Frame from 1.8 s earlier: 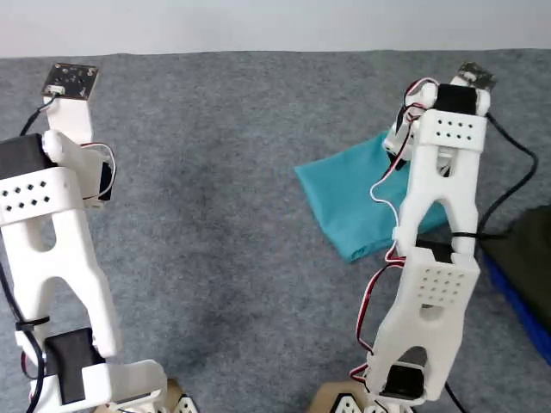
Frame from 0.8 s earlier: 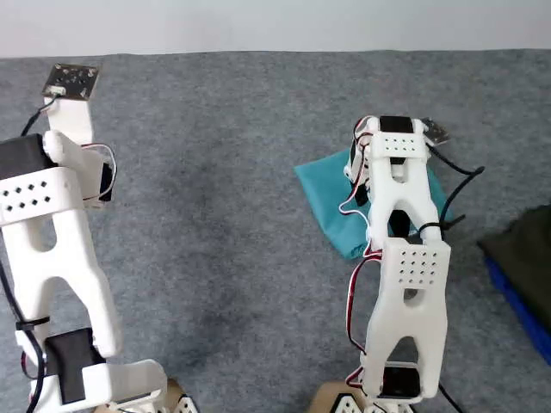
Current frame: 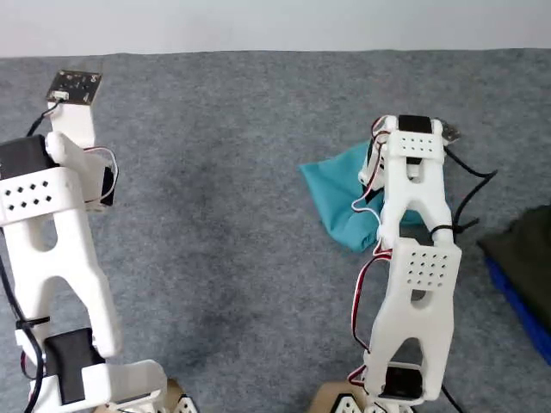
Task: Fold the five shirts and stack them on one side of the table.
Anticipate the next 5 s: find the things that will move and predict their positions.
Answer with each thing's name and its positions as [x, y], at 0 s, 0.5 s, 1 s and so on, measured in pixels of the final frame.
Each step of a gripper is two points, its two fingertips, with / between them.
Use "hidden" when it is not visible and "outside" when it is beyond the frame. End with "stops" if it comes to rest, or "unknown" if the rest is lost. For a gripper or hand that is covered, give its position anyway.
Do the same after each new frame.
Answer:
folded teal shirt: [377, 189] [425, 189] [488, 200] [511, 224] [534, 249] [547, 264] stops
left gripper: [90, 216]/[77, 215] [90, 216]/[77, 215] [90, 216]/[77, 215] [90, 216]/[77, 215] [90, 216]/[77, 215] [91, 216]/[79, 215] [96, 217]/[84, 215] [99, 217]/[87, 214] [99, 217]/[87, 214] [99, 217]/[87, 214] [102, 198]/[90, 199]
right gripper: [395, 202]/[405, 206] [449, 189]/[458, 194] [512, 189]/[521, 196] outside outside outside outside outside outside outside outside

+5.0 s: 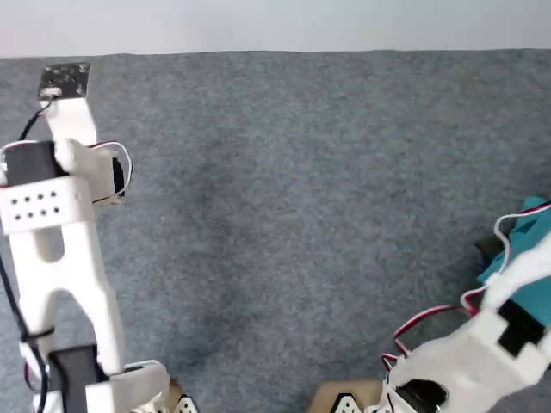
left gripper: [102, 198]/[90, 199] [132, 220]/[120, 222] [155, 242]/[143, 242] [164, 257]/[152, 256] [169, 269]/[157, 267] [170, 281]/[158, 279] [171, 293]/[159, 291] stops
right gripper: outside outside [460, 283]/[470, 289] [407, 304]/[419, 307] [399, 320]/[411, 322] stops

